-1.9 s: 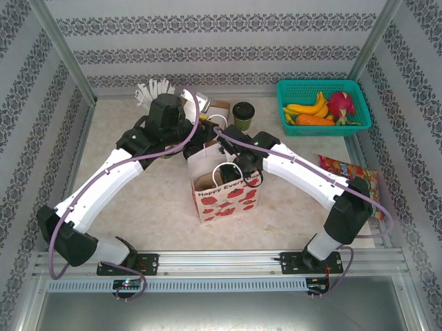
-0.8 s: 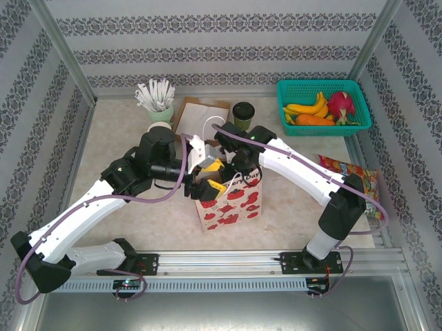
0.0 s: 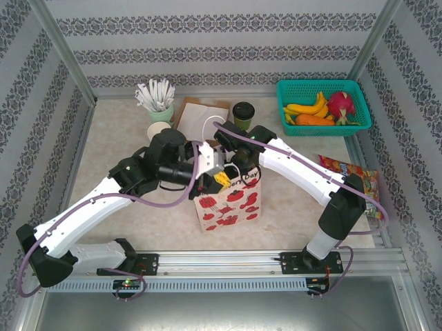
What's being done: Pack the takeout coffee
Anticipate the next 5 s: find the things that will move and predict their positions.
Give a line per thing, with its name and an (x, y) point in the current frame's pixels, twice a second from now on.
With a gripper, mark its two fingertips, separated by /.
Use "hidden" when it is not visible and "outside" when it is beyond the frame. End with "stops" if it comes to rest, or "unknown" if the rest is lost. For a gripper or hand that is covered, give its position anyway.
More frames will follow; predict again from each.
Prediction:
red and white paper bag: (227, 188) (227, 189) (225, 189) (224, 186) (224, 184) (224, 183) (223, 180) (222, 178) stops
robot's left gripper: (230, 185)/(230, 185) (234, 214)/(234, 215) (233, 215)/(232, 217) (223, 170)/(224, 199) (192, 146)/(206, 171) (173, 132)/(194, 149) (198, 116)/(211, 124) (206, 125)/(207, 125) stops
robot's right gripper: (226, 184)/(228, 184) (226, 188)/(228, 188) (227, 191)/(228, 191) (225, 188)/(226, 188) (222, 186)/(224, 185) (222, 186)/(223, 185) (221, 184)/(222, 184) (222, 188)/(223, 188) (223, 191)/(225, 191) (213, 190)/(231, 187) (214, 189)/(224, 185)

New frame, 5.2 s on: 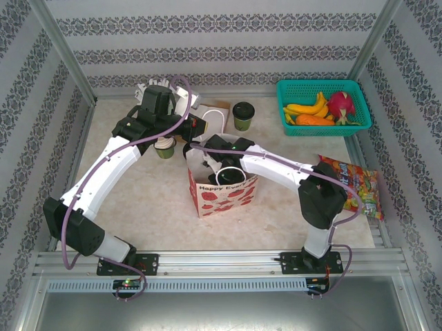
red and white paper bag: (222, 175) (221, 174) (221, 172) (223, 175) (223, 177) (224, 177) (224, 178) (224, 179) (218, 178) (213, 177) (209, 175)
brown cardboard cup carrier: hidden hidden hidden hidden hidden hidden hidden (222, 191) (217, 189) (213, 186) (209, 183)
robot's left gripper: (207, 125)/(207, 125) (208, 126)/(208, 126) (208, 127)/(209, 127) (208, 127)/(209, 127) (207, 128)/(207, 128) (209, 131)/(210, 131) (209, 133)/(210, 134) (211, 134)/(211, 135) (210, 132)/(211, 133) (180, 118)/(200, 131) (113, 132)/(143, 125)
robot's right gripper: (220, 191)/(220, 191) (223, 196)/(224, 196) (220, 196)/(224, 194) (212, 181)/(224, 175) (213, 153)/(237, 145) (232, 142)/(251, 130) (235, 147)/(246, 134) (230, 148)/(234, 134) (229, 149)/(229, 148) (231, 160)/(231, 159) (234, 163)/(234, 163)

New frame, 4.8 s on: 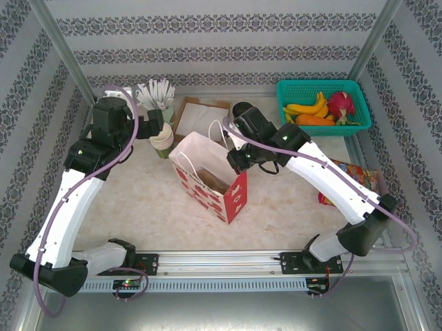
red and white paper bag: (210, 177) (208, 172) (200, 169) (200, 167) (202, 167) stops
green coffee cup with black lid: (243, 116) (243, 116) (243, 116) (243, 116) (243, 116) (243, 116) (243, 116) (243, 116) (243, 116) (245, 121) (250, 134)
brown cardboard cup carrier: (211, 185) (206, 180) (199, 176) (200, 174) stops
robot's left gripper: (127, 116)/(157, 114) (117, 158)/(145, 148) (141, 178)/(163, 166) (146, 180)/(168, 167) (144, 179)/(166, 166) (137, 172)/(160, 160) (140, 169)/(162, 156) (141, 163)/(163, 150) (137, 165)/(159, 151) (134, 169)/(156, 153) (135, 170)/(156, 155)
robot's right gripper: (232, 161)/(232, 161) (228, 164)/(229, 164) (219, 163)/(220, 163) (216, 160)/(220, 160) (212, 156)/(239, 148) (236, 139)/(265, 132) (254, 124)/(278, 129) (236, 116)/(258, 119) (237, 108)/(257, 111) (235, 109)/(255, 111) (236, 110)/(253, 112)

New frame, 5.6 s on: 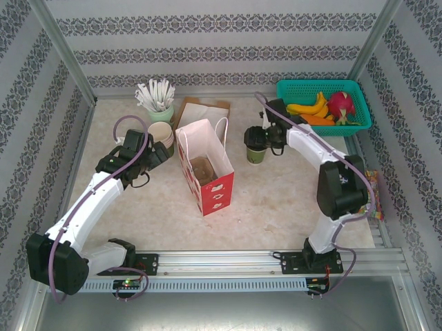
green coffee cup with black lid: (256, 150) (256, 171) (259, 185) (260, 187) stops
robot's right gripper: (249, 140)/(266, 142) (249, 166)/(267, 166) (250, 178)/(270, 177) (254, 179)/(278, 180) (252, 176)/(277, 180) (251, 181)/(276, 184) (251, 182)/(276, 184) (249, 181)/(274, 183) (249, 183)/(275, 184) stops

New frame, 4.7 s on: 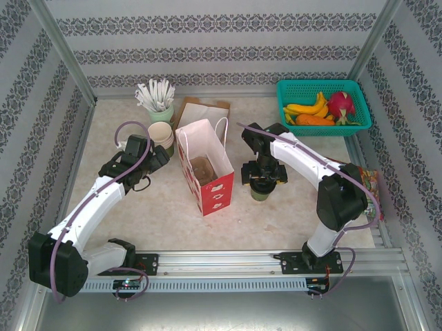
red and white paper bag: (206, 167) (206, 167) (206, 167) (206, 167) (206, 167) (208, 167) (209, 167) (209, 172) (208, 177) stops
green coffee cup with black lid: (261, 188) (261, 188) (268, 188) (278, 191) (275, 188) (254, 178) (233, 168) (222, 171) (218, 179) stops
brown cardboard cup carrier: (204, 174) (204, 174) (204, 174) (204, 174) (205, 174) (206, 176) (208, 178) (209, 181) stops
robot's left gripper: (139, 169)/(161, 155) (139, 169)/(161, 155) (133, 141)/(157, 130) (158, 108)/(183, 109) (183, 114)/(196, 123) (195, 123)/(197, 125) (198, 126)/(199, 126) (197, 135)/(200, 135) (182, 128)/(202, 131) (174, 140)/(191, 149) (175, 151)/(186, 158)
robot's right gripper: (250, 184)/(276, 183) (251, 186)/(275, 185) (258, 185)/(281, 185) (269, 191)/(293, 190) (268, 186)/(293, 184) (239, 163)/(264, 158) (221, 160)/(247, 153) (207, 168)/(232, 160) (207, 180)/(230, 171) stops

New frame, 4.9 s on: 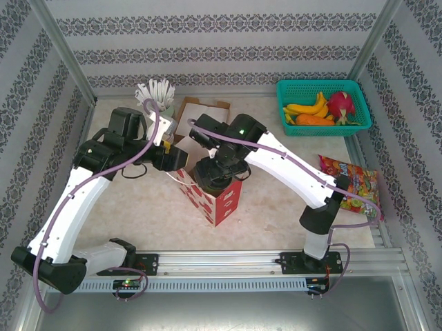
robot's left gripper: (174, 148)/(188, 157) (177, 154)/(184, 159) (180, 155)/(187, 161) (176, 153)/(184, 159) (164, 131)/(181, 137) (172, 138)/(186, 143) (180, 141)/(183, 142) stops
robot's right gripper: (206, 181)/(229, 173) (204, 181)/(227, 171) (202, 182)/(224, 171) (206, 183)/(227, 172) (208, 188)/(228, 176) (208, 188)/(228, 176) (208, 188)/(227, 176) (207, 191)/(226, 178) (209, 193)/(228, 180) (214, 197)/(232, 184) (216, 197)/(233, 183)

